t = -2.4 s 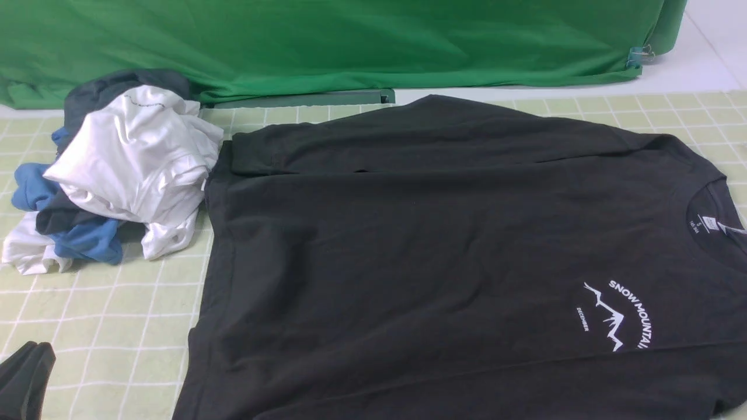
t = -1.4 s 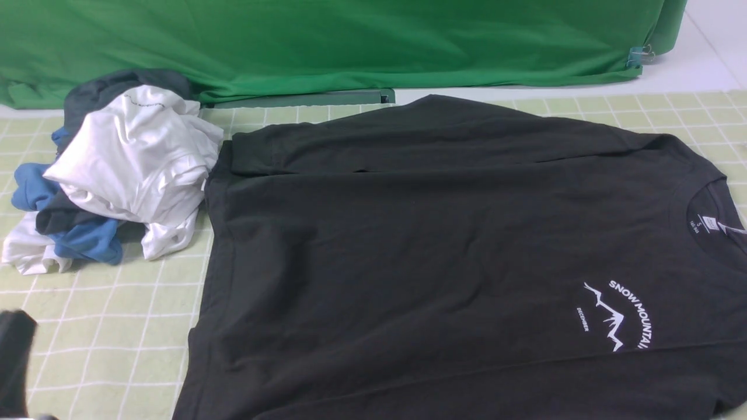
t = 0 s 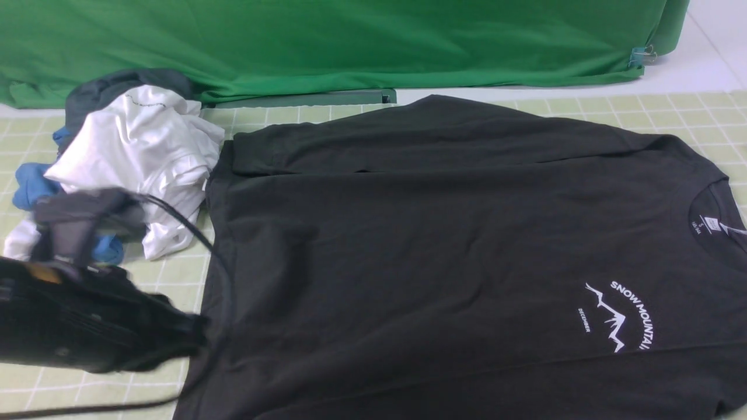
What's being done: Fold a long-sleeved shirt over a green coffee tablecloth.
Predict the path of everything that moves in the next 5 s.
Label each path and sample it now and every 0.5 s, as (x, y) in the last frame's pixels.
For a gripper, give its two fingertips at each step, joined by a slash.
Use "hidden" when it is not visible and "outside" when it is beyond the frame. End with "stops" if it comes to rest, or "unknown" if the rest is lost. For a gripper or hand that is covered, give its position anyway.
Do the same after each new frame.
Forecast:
black long-sleeved shirt: (467, 280) (467, 280) (467, 280) (465, 281) (463, 281) (463, 281) (463, 281) (463, 281) (462, 279) (458, 275) (453, 270)
robot's left gripper: (187, 336)/(188, 336) outside (224, 419)/outside outside outside outside outside outside (237, 323)/(237, 324) (194, 185)/(195, 185) (191, 164)/(193, 165)

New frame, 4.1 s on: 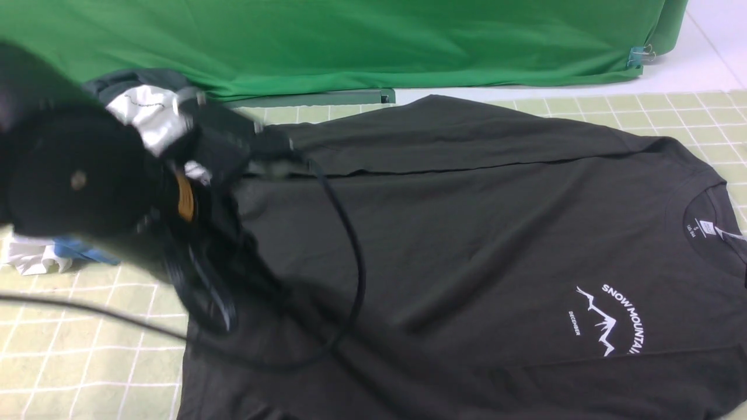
black long-sleeved shirt: (462, 279) (457, 274) (452, 269) (449, 266) (449, 266) (452, 269) (464, 281) (472, 286) stops
robot's left gripper: (236, 269)/(236, 270) (186, 171)/(187, 172) (189, 155)/(193, 156) (170, 170)/(205, 183) (194, 306)/(194, 306) (197, 334)/(197, 334) (192, 347)/(193, 347) (190, 209)/(192, 209) (229, 155)/(248, 153) (244, 175)/(274, 173) (256, 179)/(267, 178)
robot's right gripper: outside outside (746, 306)/outside (685, 382)/(716, 365) (607, 408)/(636, 375) (605, 398)/(609, 394) outside outside (690, 368)/(691, 368) stops

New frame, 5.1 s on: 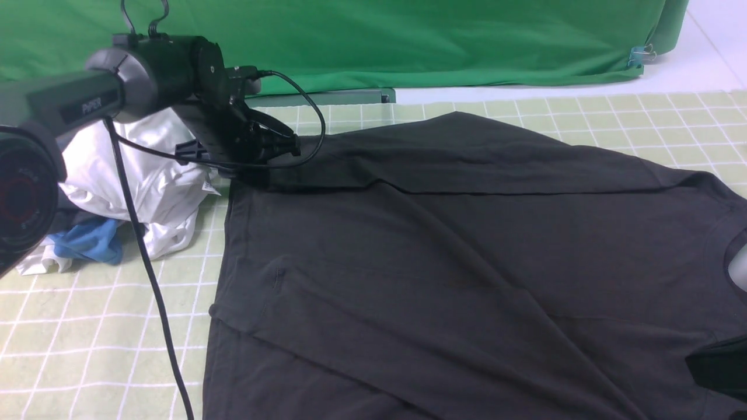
black long-sleeved shirt: (472, 286) (472, 287) (471, 289) (469, 294) (468, 295) (468, 295) (468, 295) (468, 295) (464, 297) stops
robot's left gripper: (259, 179)/(262, 178) (254, 142)/(256, 141) (251, 180)/(254, 180) (257, 300)/(259, 300) (240, 351)/(244, 351) outside outside outside outside outside outside
robot's right gripper: (696, 367)/(697, 366) (698, 326)/(700, 325) (734, 284)/(736, 283) (734, 284)/(737, 283) (734, 285)/(738, 283) (731, 284)/(739, 281) (727, 278)/(735, 274) (723, 335)/(732, 329) outside outside outside

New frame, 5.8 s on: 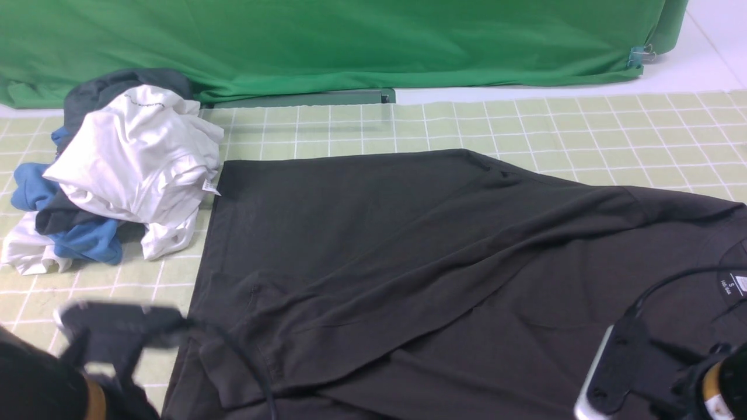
black long-sleeved shirt: (459, 299) (455, 268) (455, 250) (457, 232) (457, 222) stops
robot's left gripper: outside (157, 293)/(160, 293) (184, 197)/(186, 197) (224, 152)/(225, 151) (223, 156)/(229, 154) (223, 126)/(244, 120) (383, 181)/(383, 181) (373, 167)/(374, 167) (333, 144)/(334, 144) (318, 228)/(319, 228) (314, 246)/(315, 246)
robot's right gripper: outside (635, 340)/(636, 337) (587, 224)/(589, 221) (566, 165)/(568, 163) (542, 160)/(548, 155) (571, 124)/(587, 113) (587, 99)/(587, 99) (577, 102)/(577, 102) (549, 129)/(549, 129) (510, 179)/(510, 179) (585, 96)/(585, 96)

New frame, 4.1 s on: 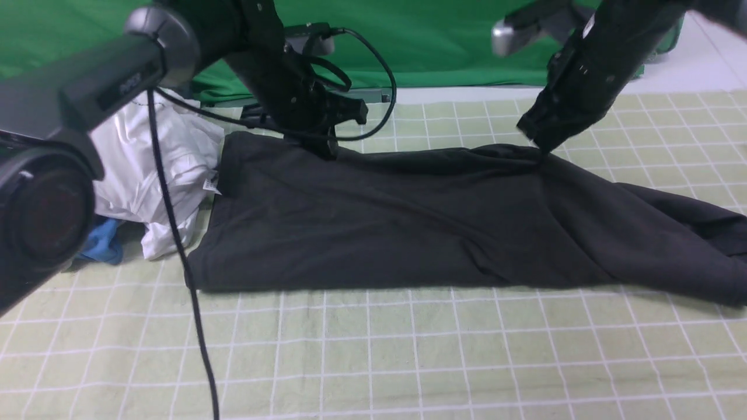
robot's left gripper: (331, 151)/(332, 151) (315, 243)/(316, 243) (314, 246)/(315, 246) stops
robot's right gripper: (539, 141)/(539, 141) (510, 169)/(510, 169) (615, 81)/(615, 81) (704, 244)/(732, 241) (687, 266)/(720, 263) outside outside outside (716, 219)/(734, 218) (743, 192)/(745, 191) outside

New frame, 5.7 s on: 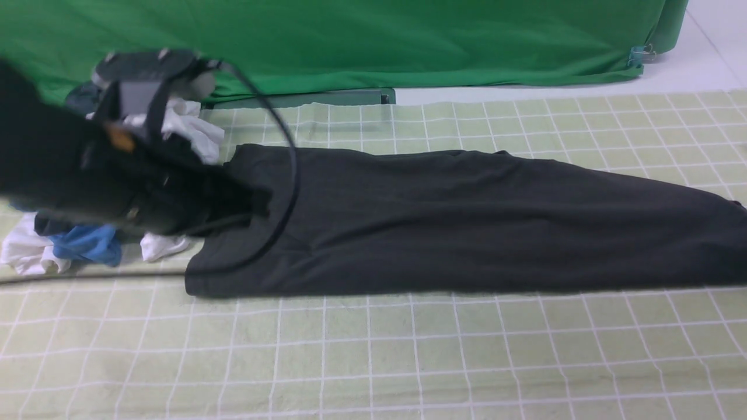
black long-sleeved shirt: (456, 223) (456, 223) (483, 223) (462, 219) (441, 215) (407, 221) (394, 224) stops
robot's left gripper: (240, 212)/(241, 213) (210, 283)/(211, 283) (209, 290)/(210, 290) (209, 288)/(210, 288) (208, 287)/(210, 287) (142, 263)/(144, 263) (141, 266)/(142, 266) (176, 253)/(178, 253) (289, 214)/(290, 214) (270, 224)/(271, 224) (223, 187)/(225, 187)
robot's right gripper: outside (718, 235)/outside outside outside (494, 114)/(499, 115) (308, 177)/(314, 177) (249, 194)/(281, 198) (382, 107)/(384, 107) (478, 182)/(478, 182) (467, 269)/(467, 269) (480, 287)/(481, 286)

